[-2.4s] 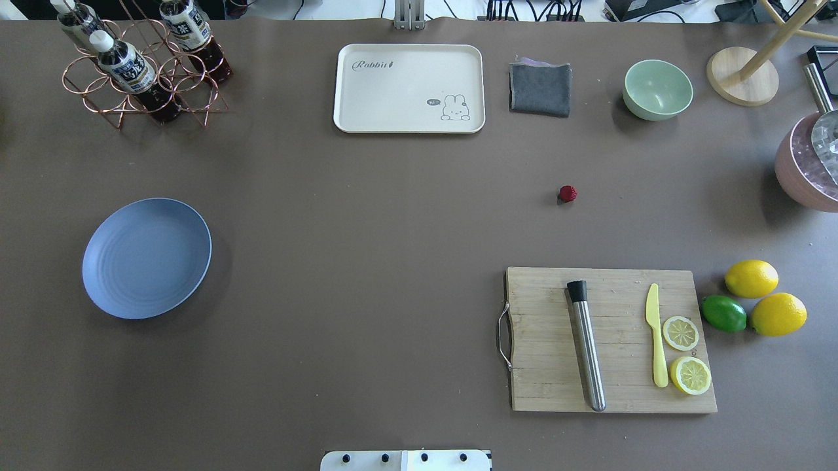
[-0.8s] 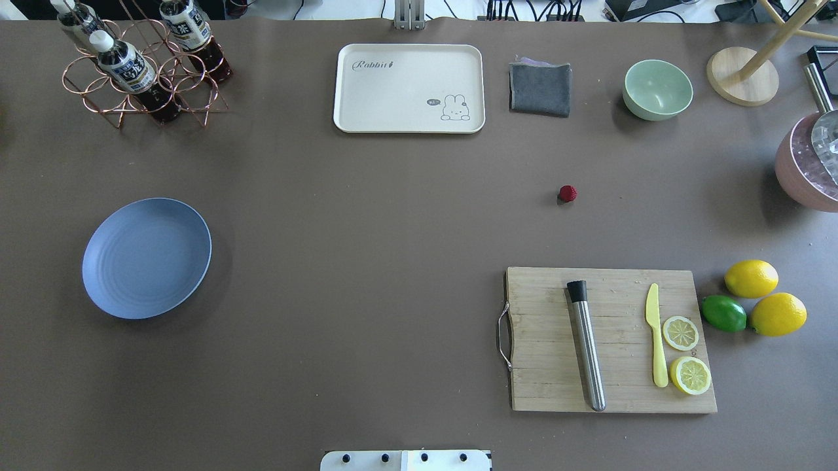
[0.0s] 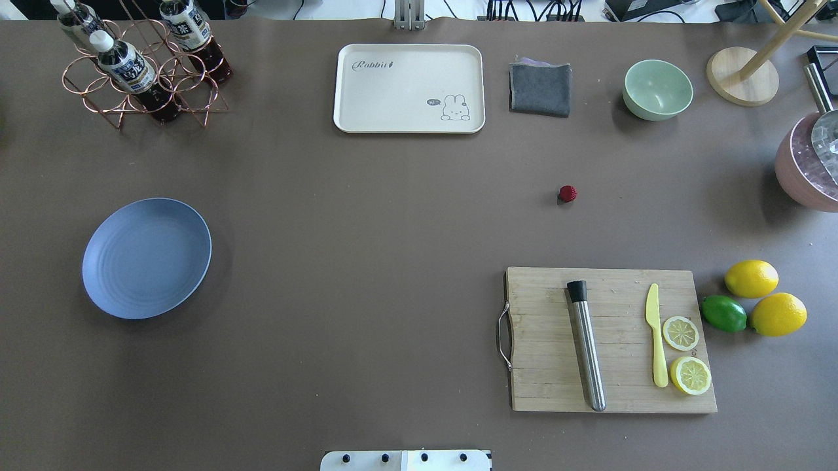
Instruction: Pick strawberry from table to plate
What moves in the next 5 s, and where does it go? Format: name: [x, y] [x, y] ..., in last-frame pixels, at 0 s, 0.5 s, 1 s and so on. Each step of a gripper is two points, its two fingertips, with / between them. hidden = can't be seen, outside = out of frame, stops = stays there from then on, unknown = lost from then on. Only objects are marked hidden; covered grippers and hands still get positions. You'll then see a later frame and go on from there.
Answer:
blue plate: [147, 258] [147, 258] [147, 258] [147, 258] [147, 258] [160, 244] [177, 227] [194, 209] [287, 214] [373, 246] [421, 265]
robot's left gripper: outside outside/[21, 222] [66, 246]/[100, 252] [72, 253]/[107, 260] [77, 257]/[102, 262] [91, 259]/[99, 260] [108, 256]/[110, 257] [137, 208]/[138, 208] [228, 213]/[229, 213] [334, 249]/[336, 249] [358, 264]/[361, 264]
robot's right gripper: outside outside [789, 180]/[835, 183] [766, 183]/[813, 187] [760, 180]/[806, 184] [754, 180]/[801, 185] [754, 179]/[800, 183] [730, 173]/[776, 172] [662, 168]/[710, 170] [617, 179]/[664, 181] [587, 191]/[635, 196]

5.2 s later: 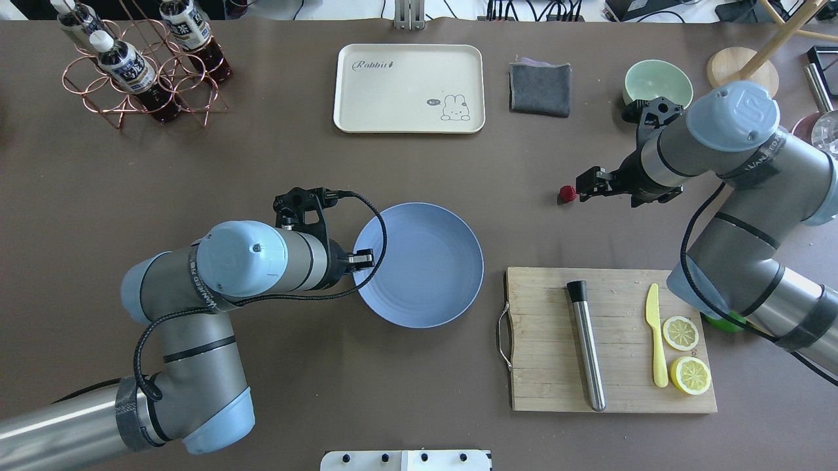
red strawberry: [567, 194] [567, 194] [567, 194] [567, 194] [566, 190] [561, 179] [557, 168] [546, 167] [514, 181] [461, 204] hidden
robot's left gripper: [356, 264]/[358, 264] [350, 266]/[352, 266] [346, 261]/[349, 261] [323, 259]/[362, 253] [317, 257]/[363, 250] [317, 255]/[363, 248] [311, 242]/[357, 234] [265, 208]/[313, 207] [198, 168]/[247, 179] [137, 170]/[187, 178] [88, 183]/[138, 188]
robot's right gripper: [582, 196]/[630, 201] [577, 202]/[624, 207] [562, 196]/[608, 200] [552, 187]/[597, 191] [552, 188]/[597, 191] [555, 191]/[586, 193] [555, 173]/[570, 174] [536, 164]/[551, 166] [493, 183]/[509, 185] [433, 215]/[449, 216] [405, 241]/[422, 241]

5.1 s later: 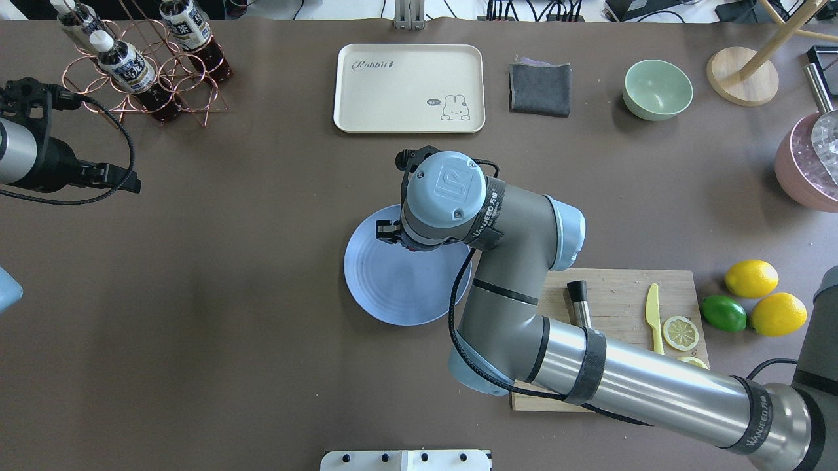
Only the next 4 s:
robot's left gripper: [86, 184]/[136, 189] [75, 181]/[126, 185] [70, 176]/[121, 180] [70, 176]/[121, 180] [69, 177]/[120, 180] [11, 154]/[64, 167] outside outside outside
robot's right gripper: [405, 242]/[421, 243] [405, 251]/[422, 251] [402, 261]/[419, 261] [394, 266]/[428, 266] [403, 233]/[452, 237] [504, 171]/[553, 173] [686, 144]/[733, 139] outside outside

